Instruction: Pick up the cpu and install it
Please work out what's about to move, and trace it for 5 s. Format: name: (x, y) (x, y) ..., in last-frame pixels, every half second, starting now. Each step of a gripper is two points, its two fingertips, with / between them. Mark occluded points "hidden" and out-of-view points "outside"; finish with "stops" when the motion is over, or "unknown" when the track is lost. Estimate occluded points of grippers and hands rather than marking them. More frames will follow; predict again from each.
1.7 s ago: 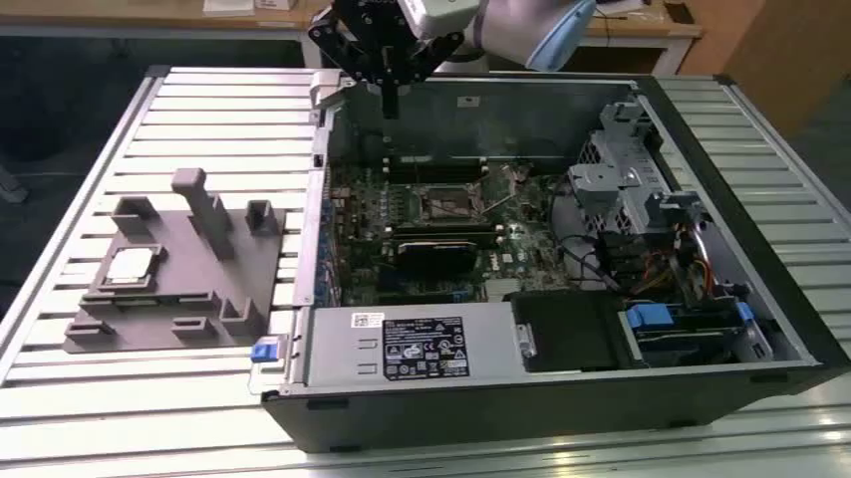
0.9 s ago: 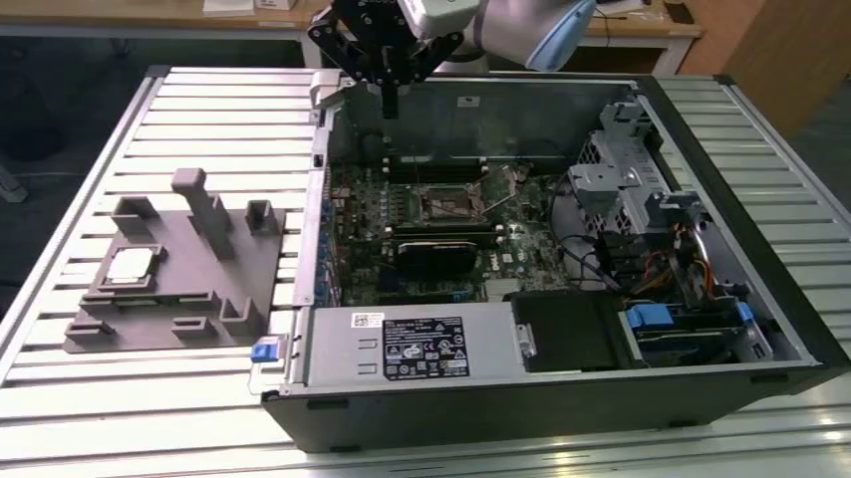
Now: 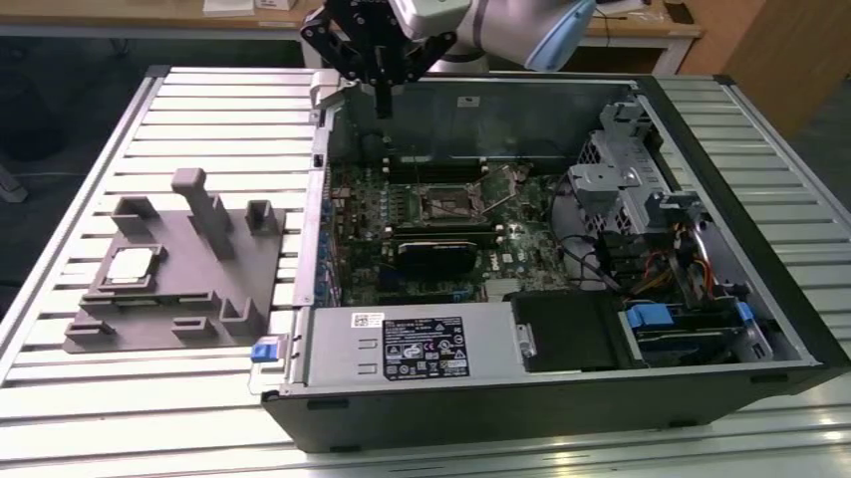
gripper: (387, 125)/(387, 125) (382, 125)/(382, 125) (378, 125)/(377, 125) (374, 125)/(373, 125) (369, 125)/(368, 125) (362, 125)/(362, 125) (356, 125)/(355, 125) (350, 125)/(349, 125) (342, 125)/(342, 125) (334, 125)/(333, 125) (323, 126)/(322, 126)

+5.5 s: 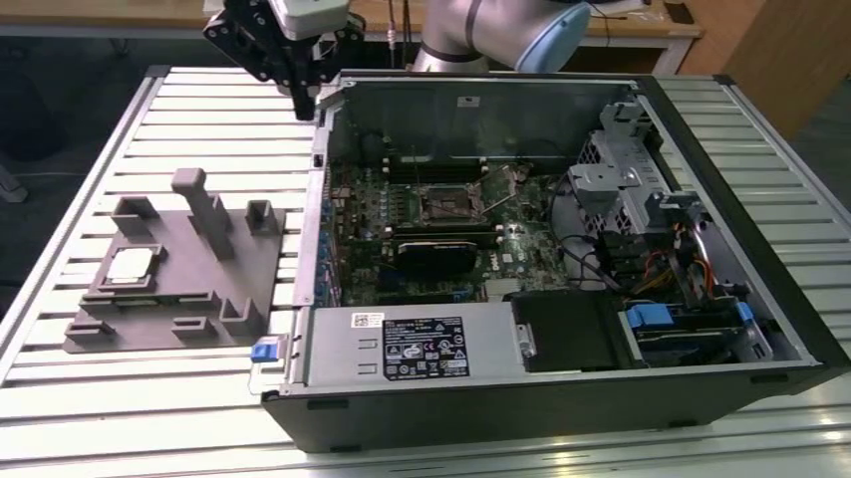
gripper: (311, 127)/(311, 127) (301, 127)/(300, 127) (291, 128)/(290, 128) (282, 128)/(281, 128) (275, 129)/(274, 129) (266, 131)/(265, 131) (256, 132)/(256, 132) (249, 134)/(249, 134) (241, 136)/(241, 136) (235, 137)/(234, 137) (228, 139)/(227, 139)

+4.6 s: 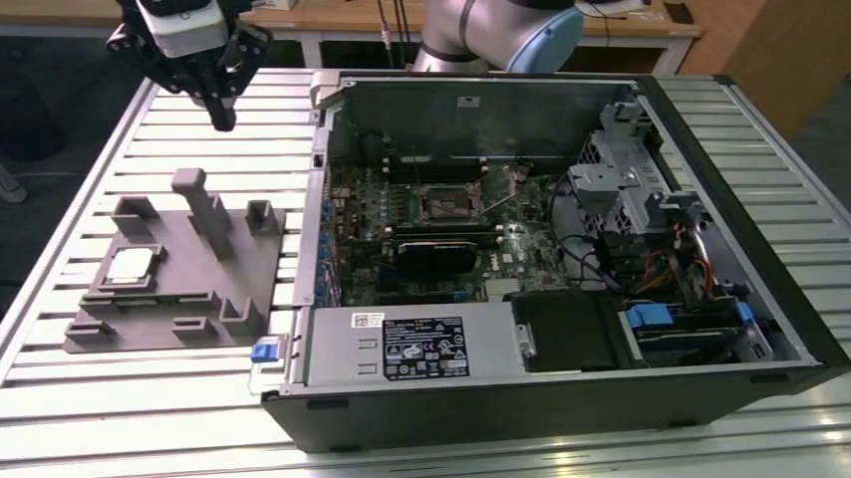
gripper: (233, 137)/(233, 137) (226, 140)/(226, 140) (218, 142)/(217, 142) (209, 145)/(209, 145) (203, 148)/(202, 148) (195, 152)/(194, 152) (185, 155)/(184, 155) (178, 159)/(177, 159) (172, 163)/(171, 163) (162, 167)/(161, 167) (155, 172)/(155, 172)

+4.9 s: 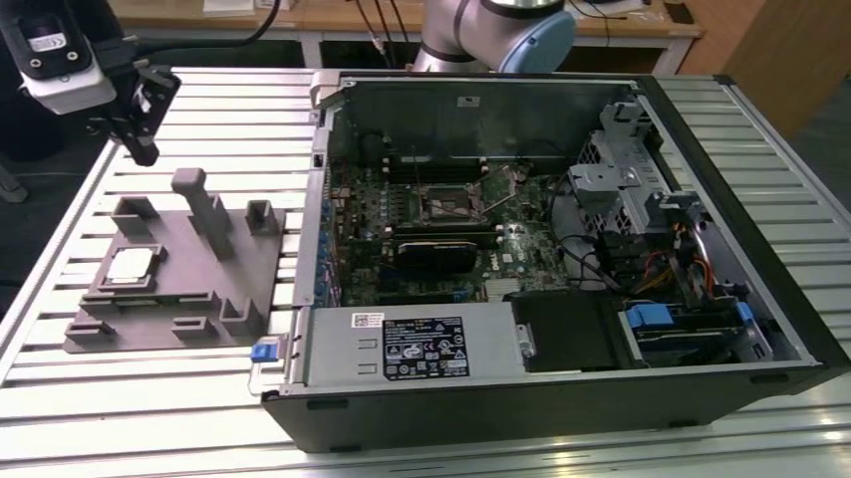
gripper: (157, 171)/(156, 171) (151, 176)/(150, 176) (146, 181)/(145, 181) (141, 186)/(140, 186) (136, 191)/(135, 191) (133, 195)/(132, 195) (130, 199)/(129, 199) (127, 201)/(126, 201) stops

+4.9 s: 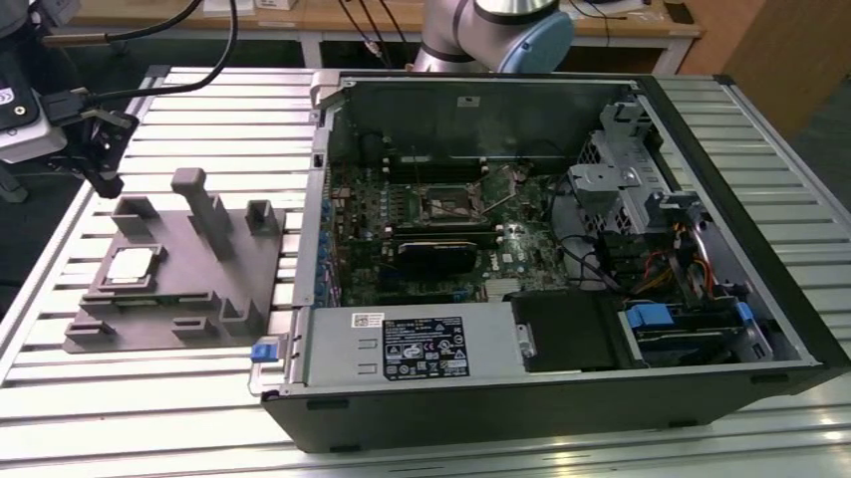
gripper: (122, 203)/(121, 203) (121, 207)/(121, 207) (118, 211)/(118, 211) (119, 218)/(118, 218) (119, 223)/(119, 223) (119, 228)/(119, 228) (119, 232)/(118, 232) (119, 237)/(118, 237) (120, 243)/(119, 243) (121, 248)/(121, 248) (124, 254)/(124, 254)

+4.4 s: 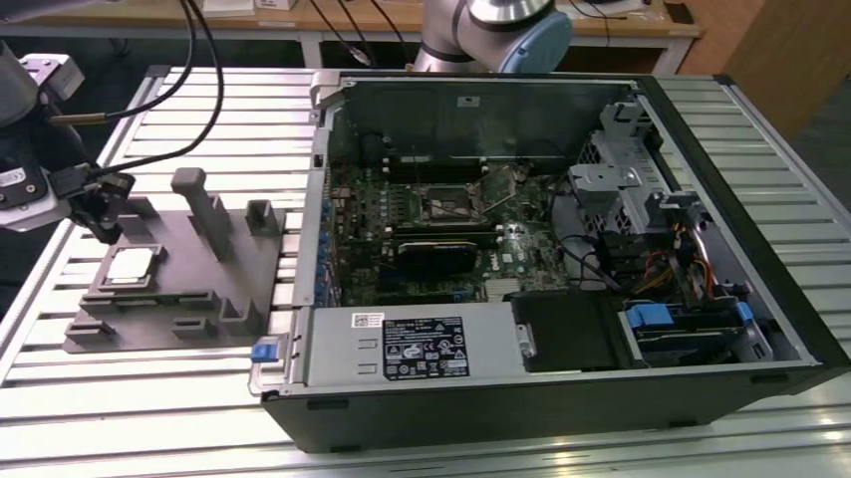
gripper: (121, 247)/(120, 247) (124, 253)/(123, 253) (127, 258)/(126, 258) (130, 262)/(129, 262) (131, 264)/(130, 264) (133, 268)/(133, 268) (134, 269)/(134, 269) (135, 269)/(134, 269) (141, 269)/(127, 269) (148, 269)/(119, 269) (153, 268)/(113, 268)

